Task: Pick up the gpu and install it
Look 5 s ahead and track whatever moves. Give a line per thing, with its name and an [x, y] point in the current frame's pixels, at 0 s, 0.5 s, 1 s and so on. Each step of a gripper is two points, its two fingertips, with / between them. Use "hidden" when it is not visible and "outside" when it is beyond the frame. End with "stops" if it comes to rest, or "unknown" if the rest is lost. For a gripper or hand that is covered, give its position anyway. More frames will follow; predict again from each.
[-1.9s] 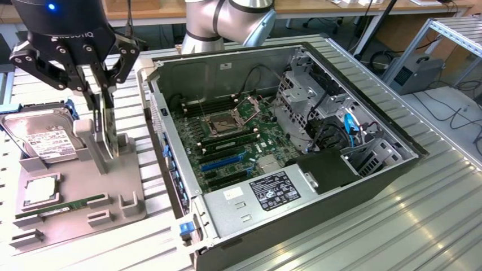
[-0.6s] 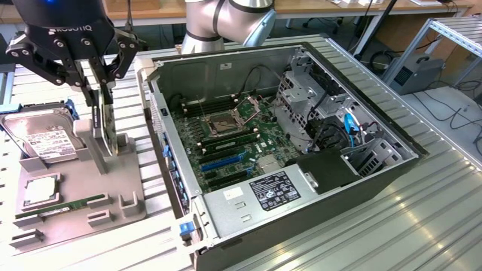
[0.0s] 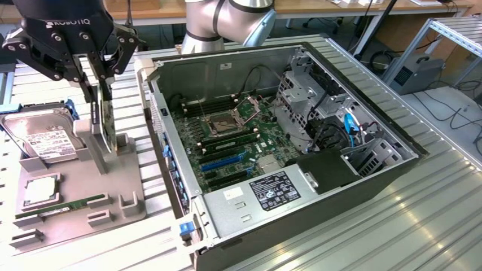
graphics card: [103, 120] [103, 119] [102, 116] [101, 114] [100, 112] [100, 111] [100, 110] [103, 109] [105, 109] [108, 109] [110, 108]
gripper: [107, 97]/[94, 99] [107, 95]/[93, 97] [106, 92]/[92, 94] [105, 90]/[91, 91] [105, 88]/[91, 89] [104, 85]/[90, 87] [104, 85]/[90, 87] [106, 85]/[92, 87] [110, 85]/[96, 86] [112, 84]/[98, 86] [114, 84]/[100, 85]

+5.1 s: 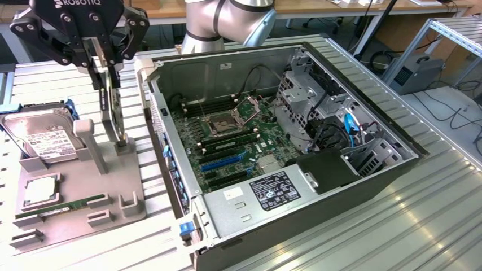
graphics card: [111, 108] [114, 107] [116, 107] [119, 106] [123, 106] [125, 105] [128, 105] [131, 105] [134, 104] [136, 104] [138, 103]
gripper: [115, 84]/[101, 85] [118, 83]/[104, 85] [120, 83]/[107, 85] [123, 82]/[110, 84] [126, 82]/[113, 84] [129, 82]/[115, 83] [131, 81]/[118, 83] [133, 81]/[120, 83] [136, 81]/[123, 82] [138, 80]/[125, 82] [140, 80]/[127, 82]

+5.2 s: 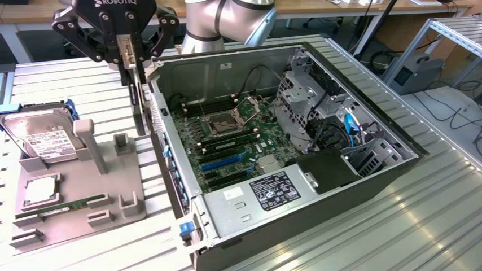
graphics card: [139, 103] [140, 103] [144, 103] [152, 101] [160, 100] [168, 99] [174, 98] [177, 98] [178, 97] stops
gripper: [141, 80]/[128, 82] [143, 80]/[130, 81] [145, 80]/[132, 81] [146, 79]/[133, 81] [150, 79]/[138, 80] [162, 77]/[150, 79] [176, 76]/[164, 77] [178, 76]/[166, 77] [180, 76]/[168, 77] stops

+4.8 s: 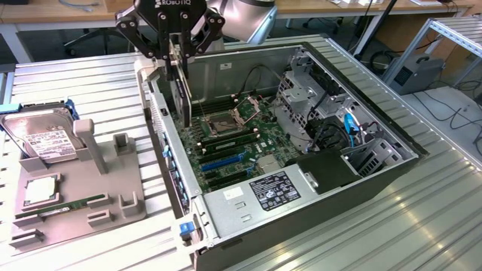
graphics card: [182, 97] [183, 97] [185, 97] [187, 96] [189, 96] [192, 96] [195, 97] [198, 97] [201, 97] stops
gripper: [182, 75]/[171, 77] [184, 75]/[173, 77] [186, 75]/[175, 77] [188, 75]/[176, 76] [190, 75]/[179, 76] [193, 75]/[182, 76] [196, 76]/[185, 77] [198, 76]/[188, 78] [201, 77]/[190, 78] stops

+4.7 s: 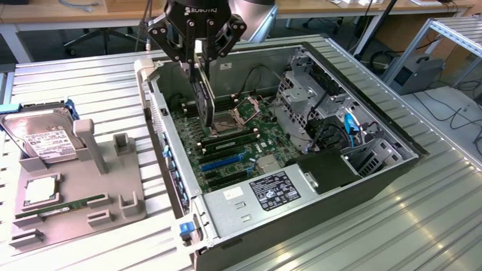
graphics card: [203, 98] [205, 98] [207, 99] [209, 99] [211, 100] [213, 101] [215, 101] [216, 102] [218, 102] [219, 102] [222, 103]
gripper: [203, 78]/[193, 79] [205, 78]/[195, 79] [207, 79]/[196, 80] [208, 79]/[198, 80] [210, 80]/[200, 81] [212, 80]/[202, 82] [214, 81]/[204, 82] [215, 82]/[205, 83] [217, 82]/[207, 83] stops

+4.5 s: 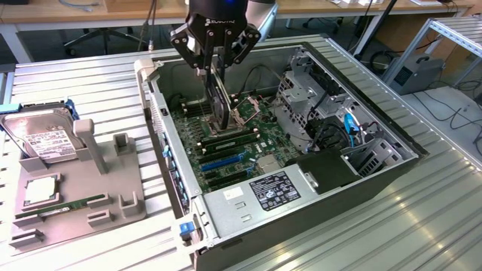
graphics card: [219, 102] [222, 103] [224, 103] [227, 104] [230, 104] [232, 104] [235, 105] [237, 105] [238, 105] stops
gripper: [218, 83]/[208, 84] [220, 83]/[210, 84] [222, 84]/[212, 85] [225, 85]/[216, 86] [228, 86]/[219, 87] [230, 86]/[221, 88] [232, 87]/[223, 88] [234, 87]/[225, 89] [236, 88]/[227, 89] stops

